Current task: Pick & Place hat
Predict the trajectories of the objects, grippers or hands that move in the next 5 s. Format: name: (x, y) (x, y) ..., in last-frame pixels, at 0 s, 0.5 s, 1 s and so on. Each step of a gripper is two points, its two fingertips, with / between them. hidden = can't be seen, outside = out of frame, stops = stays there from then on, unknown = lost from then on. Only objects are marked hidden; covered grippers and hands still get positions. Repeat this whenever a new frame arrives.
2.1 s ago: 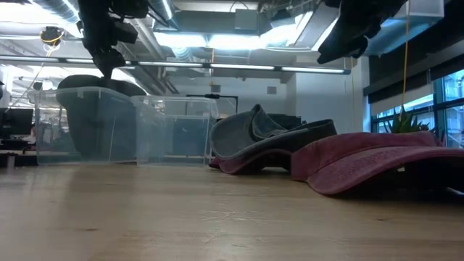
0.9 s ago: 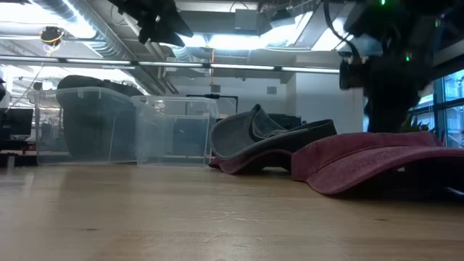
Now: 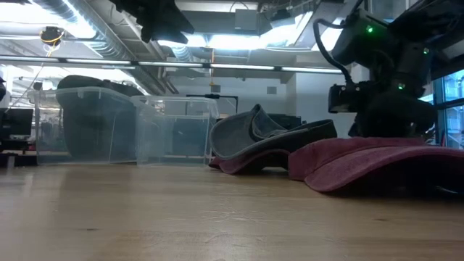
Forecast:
maroon baseball cap: (382, 165) (369, 146) (296, 70) (267, 53) (252, 55) (237, 57) (235, 57) (215, 66) (190, 77) (184, 99) (182, 123)
robot's left gripper: (190, 42)/(195, 33) (188, 44)/(194, 34) (214, 19)/(218, 5) outside (248, 5)/outside (245, 12)/outside (247, 3)/(247, 2) outside (195, 40)/(195, 40) (193, 73)/(193, 73) (194, 96)/(194, 96)
robot's right gripper: (368, 189)/(366, 188) (360, 116)/(358, 116) (296, 16)/(296, 17) outside (256, 12)/(256, 13) (251, 11)/(252, 12) (250, 7)/(250, 8) (286, 9)/(286, 14) (295, 20)/(295, 25) (295, 24)/(295, 29) (295, 24)/(295, 29)

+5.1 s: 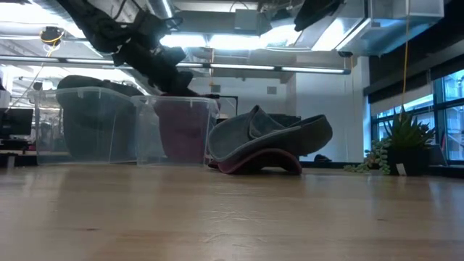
gray baseball cap: (266, 137) (266, 137) (266, 137) (266, 137) (266, 137) (265, 137) (262, 136) (255, 135) (251, 111) (242, 97) (227, 100)
maroon baseball cap: (256, 160) (256, 160) (256, 160) (256, 160) (256, 160) (255, 160) (253, 160) (250, 160) (264, 159) (275, 159) (278, 159)
robot's left gripper: (192, 97)/(193, 97) (185, 101)/(187, 102) (177, 96)/(183, 99) (171, 91)/(178, 92) (177, 75)/(183, 74) (181, 71)/(187, 69) (181, 72)/(186, 70) (180, 73)/(186, 71) (192, 64)/(196, 60) (214, 12)/(215, 3) (218, 17)/(219, 7)
robot's right gripper: (296, 25)/(296, 30) (296, 26)/(297, 32) (301, 34)/(302, 39) (306, 41)/(305, 45) (338, 109)/(330, 101) (349, 138)/(333, 127) (321, 144)/(308, 129) (303, 133)/(301, 130) (277, 84)/(277, 84) (265, 32)/(265, 32) (249, 67)/(249, 67)

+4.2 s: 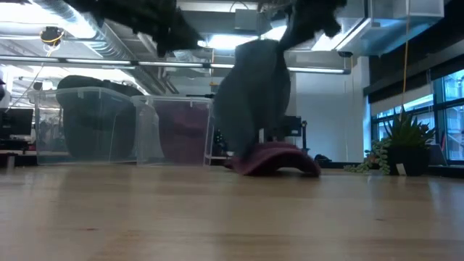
gray baseball cap: (251, 96) (236, 98) (221, 101) (213, 102) (216, 102) (213, 98) (203, 79) (194, 61) (191, 52) (192, 50) (194, 48)
robot's left gripper: (202, 50)/(204, 44) (219, 0)/outside (221, 32)/(223, 24) (232, 42)/(234, 33) (235, 49)/(235, 47) (234, 49)/(234, 49) (218, 22)/(218, 22) outside outside outside outside
robot's right gripper: (275, 54)/(275, 54) (256, 57)/(256, 57) (242, 61)/(242, 61) (235, 56)/(235, 56) (235, 55)/(235, 55) (235, 54)/(235, 54) (268, 57)/(266, 60) (262, 37)/(257, 40) (262, 20)/(249, 28) (259, 17)/(249, 24) (250, 20)/(250, 20)

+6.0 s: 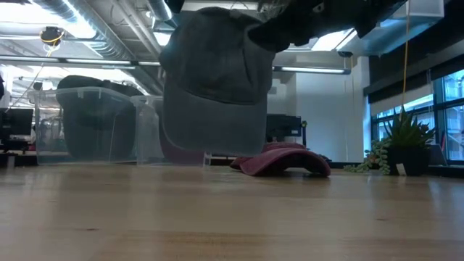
gray baseball cap: (216, 83) (215, 74) (221, 83) (221, 88) (221, 87) (221, 86) (220, 55) (141, 38) (121, 45) (102, 52) (94, 56)
robot's left gripper: outside (232, 7)/outside (245, 22)/(244, 9) (239, 27)/(239, 24) (238, 33)/(237, 25) (238, 35)/(238, 34) (215, 11)/(215, 10) outside outside (123, 8)/(123, 8) (111, 32)/(112, 32)
robot's right gripper: (251, 33)/(251, 33) (249, 23)/(249, 23) (250, 31)/(250, 31) (250, 30)/(250, 30) (250, 30)/(250, 30) (250, 29)/(249, 30) (268, 28)/(262, 34) (300, 58)/(292, 66) (304, 75)/(296, 82) (303, 74)/(296, 82) (294, 62)/(287, 70)

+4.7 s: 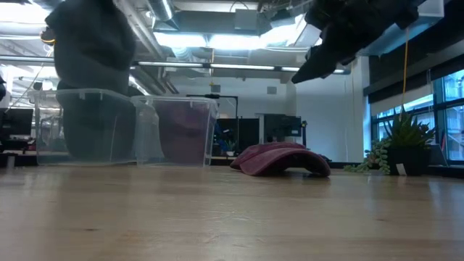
gray baseball cap: (94, 54) (94, 57) (96, 64) (98, 74) (95, 94) (90, 111) stops
robot's left gripper: (114, 13)/(115, 13) (116, 26)/(116, 27) (115, 13)/(116, 14) (119, 27)/(119, 27) (107, 54)/(108, 55) (88, 80)/(91, 81) (90, 73)/(97, 77) (107, 46)/(118, 47) (165, 32)/(173, 26) (198, 34)/(202, 21) (198, 34)/(202, 22)
robot's right gripper: (301, 72)/(294, 80) (293, 61)/(287, 70) (290, 56)/(284, 65) (289, 54)/(283, 64) (290, 57)/(284, 65) (292, 59)/(285, 67) (292, 59)/(285, 67) (292, 59)/(285, 67) (280, 94)/(285, 101) (290, 144)/(301, 148) (297, 167)/(302, 167)

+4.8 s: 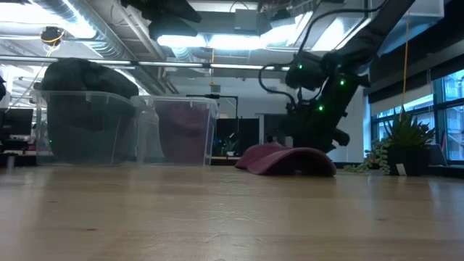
maroon baseball cap: (285, 160) (288, 156) (302, 117) (281, 85) (273, 71) (266, 61) (242, 58) (201, 60) (185, 70) (181, 71) (172, 73)
robot's left gripper: (198, 34)/(202, 22) (207, 50)/(211, 39) (232, 49)/(238, 40) (236, 45)/(240, 33) (235, 47)/(240, 36) (239, 37)/(242, 25) (238, 16)/(238, 16) (213, 7)/(213, 7) (197, 28)/(197, 28) (193, 46)/(193, 46) (187, 40)/(187, 40)
robot's right gripper: (292, 163)/(303, 163) (294, 149)/(295, 149) (289, 85)/(289, 85) (280, 45)/(280, 45) (276, 40)/(276, 40) (272, 27)/(272, 27) (271, 25)/(272, 25) (295, 43)/(296, 46) (309, 69)/(313, 70) (309, 68)/(313, 70) (306, 70)/(311, 72)

